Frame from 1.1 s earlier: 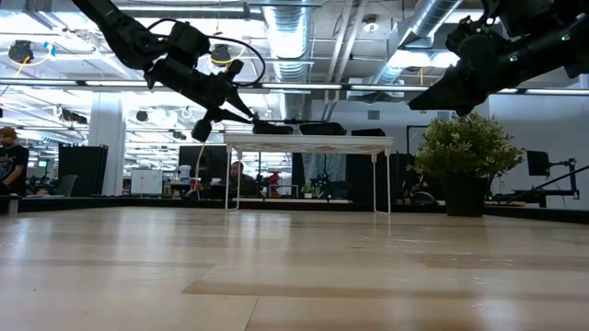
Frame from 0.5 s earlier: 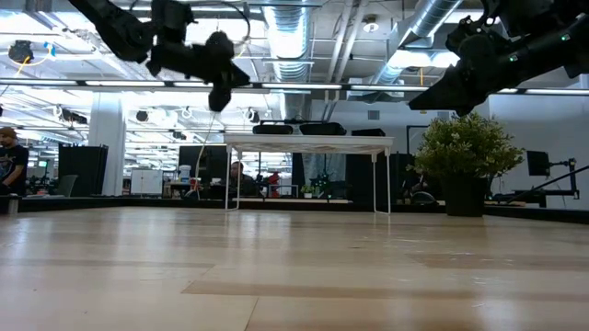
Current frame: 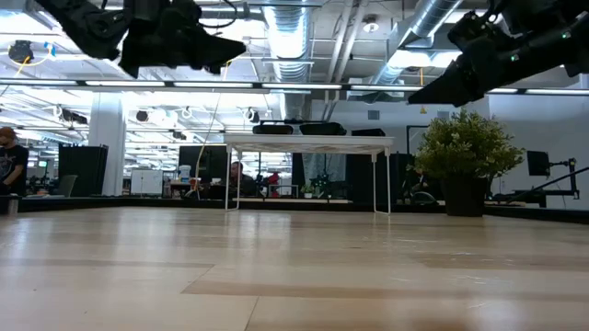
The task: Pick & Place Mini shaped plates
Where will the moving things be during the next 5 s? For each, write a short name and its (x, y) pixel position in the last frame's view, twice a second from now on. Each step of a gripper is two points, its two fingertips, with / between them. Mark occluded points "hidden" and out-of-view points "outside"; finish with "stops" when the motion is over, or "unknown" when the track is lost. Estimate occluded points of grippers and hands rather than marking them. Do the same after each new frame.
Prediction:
robot's left gripper: (241, 87)/(239, 86) (189, 81)/(186, 77) (159, 75)/(156, 71) (149, 60)/(147, 56) (147, 55)/(144, 51) (147, 54)/(144, 50) (164, 84)/(162, 80) (165, 95)/(163, 92) (162, 111)/(161, 108) (159, 101)/(158, 98) (159, 100)/(158, 97)
robot's right gripper: (409, 100)/(409, 100) (428, 56)/(428, 56) (458, 49)/(458, 49) (461, 58)/(460, 58) (452, 95)/(451, 95) (451, 93)/(451, 94) (447, 98)/(447, 99) stops

